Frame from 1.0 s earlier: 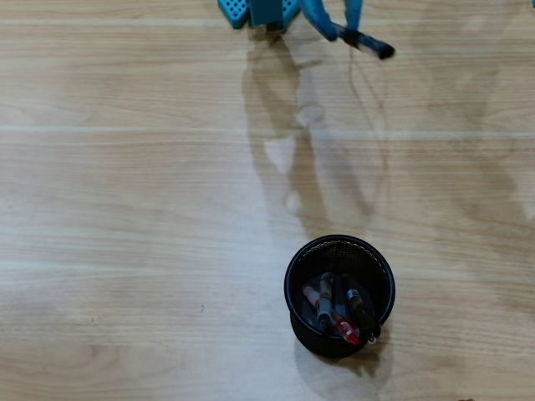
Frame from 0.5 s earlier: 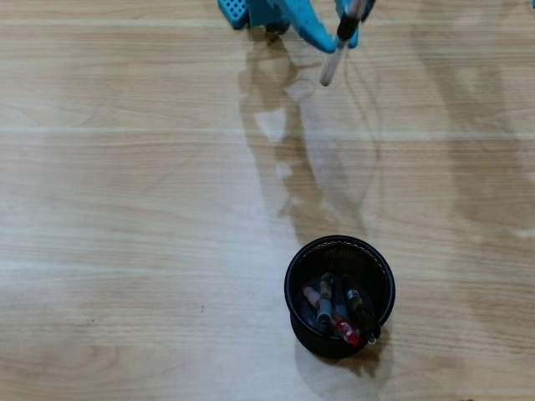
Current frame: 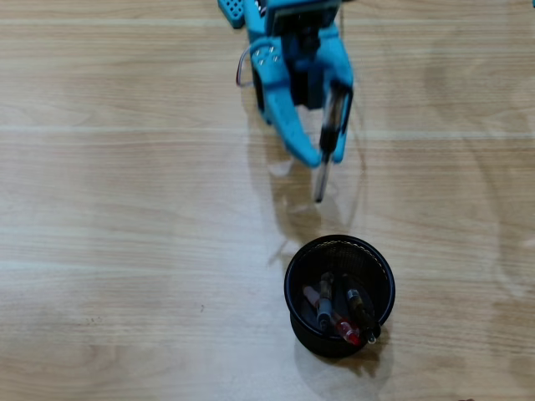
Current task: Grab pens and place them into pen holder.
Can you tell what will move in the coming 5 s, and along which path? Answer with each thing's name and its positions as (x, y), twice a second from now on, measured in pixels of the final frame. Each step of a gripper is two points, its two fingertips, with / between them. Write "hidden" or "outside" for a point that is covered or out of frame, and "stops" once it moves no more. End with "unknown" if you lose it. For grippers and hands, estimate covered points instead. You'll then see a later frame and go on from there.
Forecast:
clear pen with black grip: (329, 142) (318, 235) (310, 284) (306, 299) stops
blue gripper: (316, 164)/(337, 160) (305, 247)/(326, 243) (299, 286)/(328, 279) (302, 280)/(335, 272) (311, 199)/(323, 199) (290, 109)/(299, 112) (264, 101)/(268, 103) (261, 96)/(264, 97) (259, 98)/(262, 96) (256, 97)/(259, 96) (254, 97)/(257, 95)

